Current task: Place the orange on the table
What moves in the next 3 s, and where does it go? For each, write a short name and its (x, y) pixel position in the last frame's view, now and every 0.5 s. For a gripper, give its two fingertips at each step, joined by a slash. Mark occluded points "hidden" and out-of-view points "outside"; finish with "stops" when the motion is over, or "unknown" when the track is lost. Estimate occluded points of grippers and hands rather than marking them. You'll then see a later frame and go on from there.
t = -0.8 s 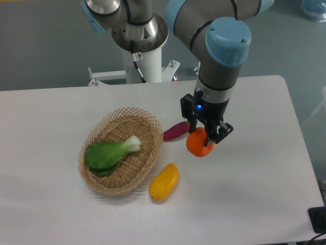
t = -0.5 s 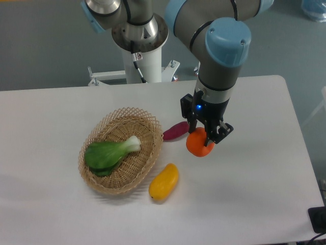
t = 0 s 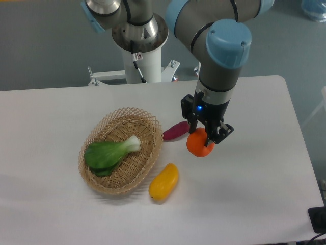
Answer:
orange: (201, 142) (205, 154) (209, 163) stops
gripper: (207, 143)/(192, 131) (207, 155)/(193, 143) (215, 165)/(201, 154) (214, 165)/(202, 155) (213, 164)/(201, 153) (213, 164)/(199, 152) (219, 165)/(199, 147)

